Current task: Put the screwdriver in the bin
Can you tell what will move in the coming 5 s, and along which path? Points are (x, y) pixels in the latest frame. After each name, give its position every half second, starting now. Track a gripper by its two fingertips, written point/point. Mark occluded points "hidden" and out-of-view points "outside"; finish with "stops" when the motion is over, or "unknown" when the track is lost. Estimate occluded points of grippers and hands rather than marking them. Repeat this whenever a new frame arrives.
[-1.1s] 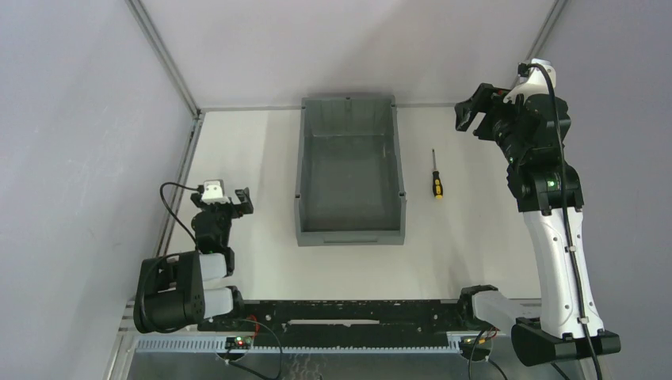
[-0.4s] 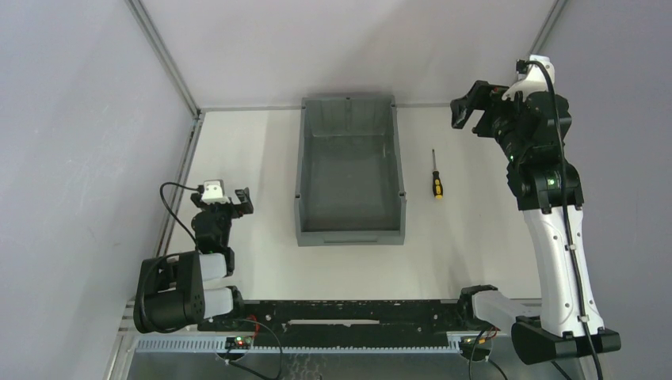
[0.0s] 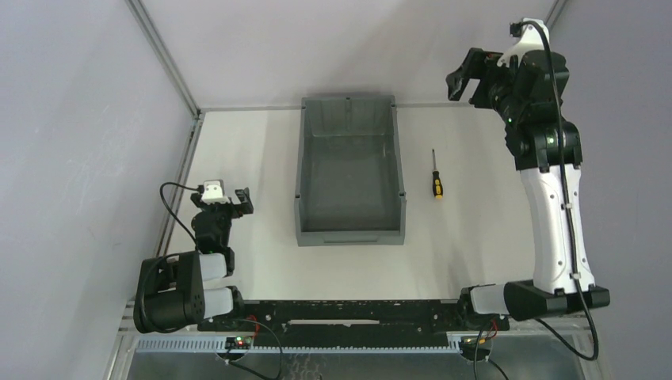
black and yellow screwdriver: (436, 175) (436, 175) (436, 175) (436, 175) (436, 175) (436, 175) (438, 176) (438, 176) (433, 167) (429, 149) (417, 119)
right gripper: (453, 99)/(488, 111) (442, 94)/(477, 102) (431, 127)/(464, 132) (425, 164)/(452, 167) (426, 178)/(448, 179) (431, 183)/(444, 184) (434, 184)/(444, 185) (435, 184)/(444, 184) (431, 172)/(437, 175) (427, 152)/(433, 157) (414, 123)/(421, 128)

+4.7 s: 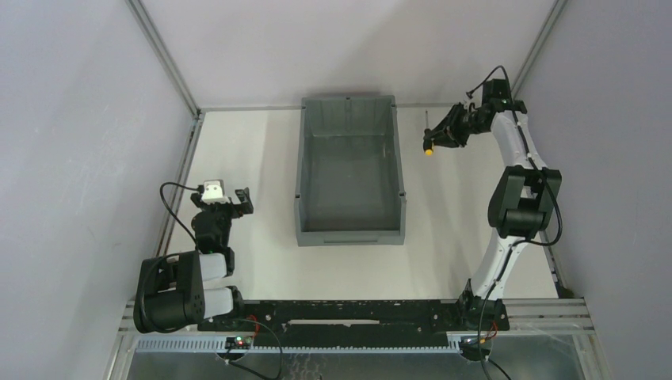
black and yellow screwdriver: (427, 134) (408, 106) (381, 116) (353, 140) (355, 162) (353, 170) stops
right gripper: (425, 138)/(432, 143) (405, 110)/(412, 116) (378, 121)/(385, 126) (350, 146)/(358, 148) (351, 169)/(359, 170) (349, 176)/(357, 177) (348, 182)/(356, 182) (342, 182)/(359, 182) (333, 147)/(360, 151) (346, 122)/(380, 125) (407, 111)/(444, 114)

